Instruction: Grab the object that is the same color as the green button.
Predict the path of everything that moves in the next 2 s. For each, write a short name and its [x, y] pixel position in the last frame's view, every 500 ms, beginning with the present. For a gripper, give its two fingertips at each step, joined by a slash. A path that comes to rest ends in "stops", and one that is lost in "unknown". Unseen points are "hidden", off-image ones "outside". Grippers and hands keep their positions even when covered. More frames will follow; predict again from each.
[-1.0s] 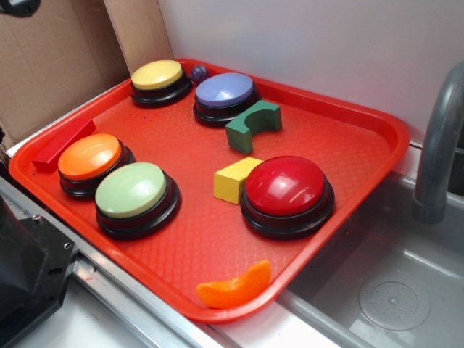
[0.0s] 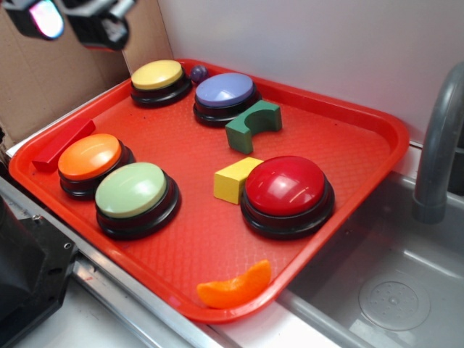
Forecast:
green arch block: [253, 125] [253, 125] [253, 125] [249, 126] [242, 127]
robot's right gripper: [66, 45]/[118, 51] [155, 98]/[212, 97] [203, 125]/[257, 124] [224, 131]/[272, 130] [229, 133]/[256, 134]

